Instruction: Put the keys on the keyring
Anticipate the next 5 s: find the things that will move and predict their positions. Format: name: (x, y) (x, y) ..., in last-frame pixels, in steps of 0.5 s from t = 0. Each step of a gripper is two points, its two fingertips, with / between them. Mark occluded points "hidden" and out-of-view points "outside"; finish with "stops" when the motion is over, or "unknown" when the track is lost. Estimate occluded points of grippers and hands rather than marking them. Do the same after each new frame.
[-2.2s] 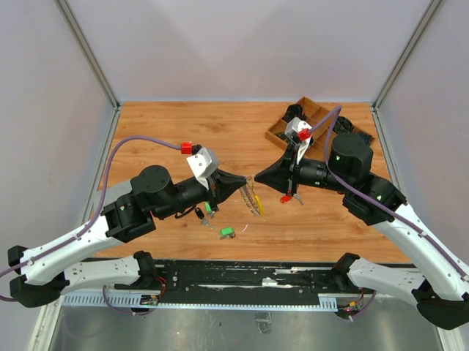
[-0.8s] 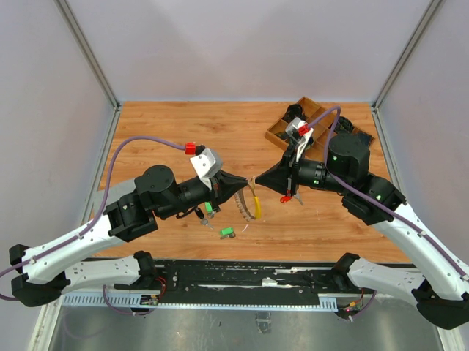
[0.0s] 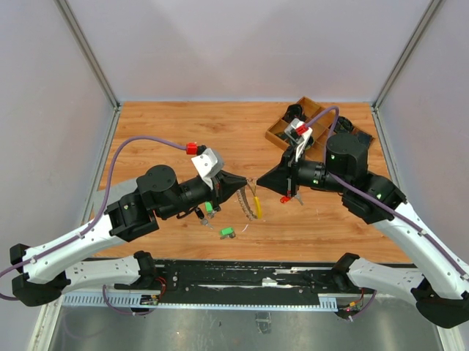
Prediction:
large wire keyring with yellow grip: (249, 200) (248, 193) (251, 192) (252, 204) (254, 213) (254, 213) (254, 213) (254, 214) stops
key with yellow tag: (254, 186) (247, 180) (248, 181) (253, 193) (256, 202) (256, 202) (256, 202) (256, 203) stops
robot's left gripper: (246, 180)/(246, 180) (244, 174)/(244, 174) (243, 174)/(243, 174) (248, 186)/(248, 186) (251, 195)/(251, 195) stops
robot's right gripper: (258, 180)/(258, 180) (263, 171)/(263, 171) (270, 178)/(276, 171) (266, 187)/(268, 176) (262, 196)/(262, 187) (259, 197)/(259, 190) (259, 194)/(259, 193) (261, 198)/(261, 192) (260, 203)/(260, 190) (259, 201)/(259, 196) (260, 200)/(259, 198)

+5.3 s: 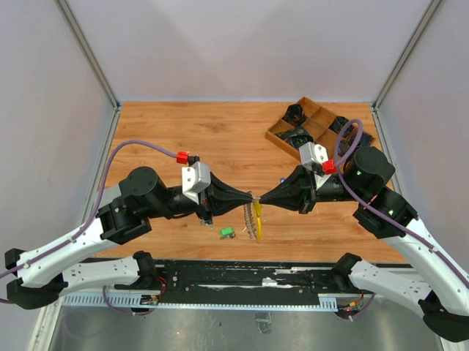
large wire keyring with yellow grip: (252, 216) (251, 214) (250, 208) (248, 198) (247, 196) (247, 196) (248, 196) (248, 196) (248, 196) (248, 197) (255, 214)
key with yellow tag: (257, 206) (259, 203) (262, 199) (260, 192) (255, 186) (252, 183) (252, 182) (252, 182) (251, 184) (249, 186) (255, 200)
robot's left gripper: (252, 198)/(252, 198) (251, 196)/(251, 196) (250, 191)/(250, 191) (245, 178)/(245, 178) (244, 177)/(244, 177) (245, 178)/(245, 178) (245, 178)/(245, 178) (245, 178)/(245, 178) (245, 178)/(245, 178) (245, 180)/(245, 180) (250, 192)/(250, 192)
robot's right gripper: (260, 199)/(260, 199) (261, 197)/(261, 196) (264, 193)/(264, 192) (263, 183)/(264, 182) (256, 179)/(256, 179) (253, 175)/(253, 175) (254, 175)/(254, 174) (255, 174)/(255, 174) (252, 176)/(253, 175) (259, 181)/(263, 172) (264, 189)/(265, 178)

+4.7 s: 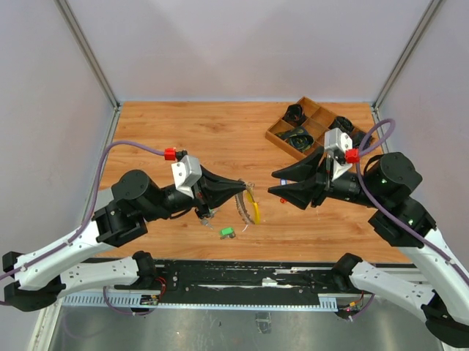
large wire keyring with yellow grip: (248, 203) (254, 215) (252, 215) (253, 215) (260, 217) (268, 220) (262, 224) (256, 226) (256, 227) (257, 221) (257, 216)
key with yellow tag: (250, 194) (256, 201) (258, 203) (259, 203) (264, 205) (272, 210) (273, 214) (270, 213) (267, 214) (266, 212) (262, 208)
robot's left gripper: (246, 186)/(246, 186) (250, 193)/(250, 193) (254, 194)/(254, 194) (254, 194)/(254, 194) (252, 187)/(253, 194) (254, 185)/(257, 195) (252, 186)/(256, 202) (262, 198)/(264, 207) (263, 203)/(264, 205) (264, 204)/(264, 204) (257, 201)/(257, 201)
robot's right gripper: (267, 185)/(270, 173) (262, 192)/(262, 183) (260, 194)/(259, 187) (258, 194)/(257, 191) (262, 194)/(262, 193) (265, 208)/(265, 208) (272, 205)/(272, 205) (266, 206)/(266, 206) (264, 206)/(264, 206) (264, 205)/(265, 205) (272, 204)/(275, 190)

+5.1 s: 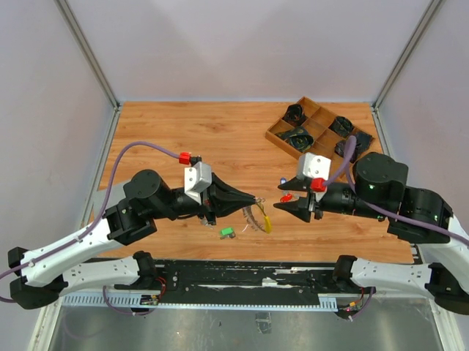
robot's right gripper: (273, 203)/(276, 188) (263, 197)/(267, 182) (261, 196)/(263, 186) (262, 197)/(263, 195) (260, 200)/(261, 199) (262, 201)/(262, 201) (261, 201)/(261, 201) (260, 204)/(261, 202) (268, 201)/(269, 196) (261, 199)/(261, 195) (259, 202)/(259, 197)

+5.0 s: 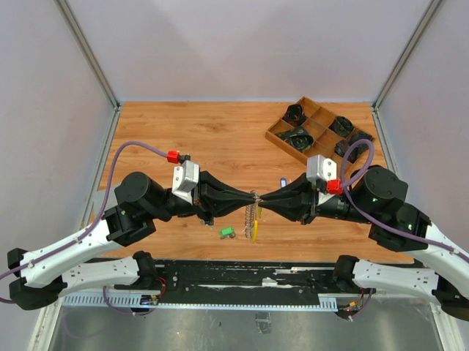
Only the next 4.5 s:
large wire keyring with yellow grip: (252, 217) (258, 219) (262, 220) (269, 223) (260, 222) (255, 220) (256, 221) (253, 219) (250, 216) (250, 212)
key with yellow tag: (259, 210) (263, 211) (271, 212) (275, 217) (274, 216) (268, 213) (265, 212) (262, 209) (258, 204) (255, 201)
robot's left gripper: (255, 198)/(255, 198) (255, 199)/(255, 199) (255, 198)/(255, 203) (255, 194)/(256, 200) (259, 195)/(261, 206) (260, 197)/(261, 205) (260, 199)/(261, 203) (261, 202)/(261, 202) (256, 196)/(256, 196) (253, 190)/(253, 190)
robot's right gripper: (258, 202)/(259, 198) (257, 201)/(257, 201) (264, 204)/(264, 203) (271, 212)/(271, 211) (272, 210)/(272, 210) (265, 207)/(265, 207) (263, 206)/(263, 206) (262, 205)/(262, 204) (260, 201)/(263, 192) (263, 181)/(267, 174)

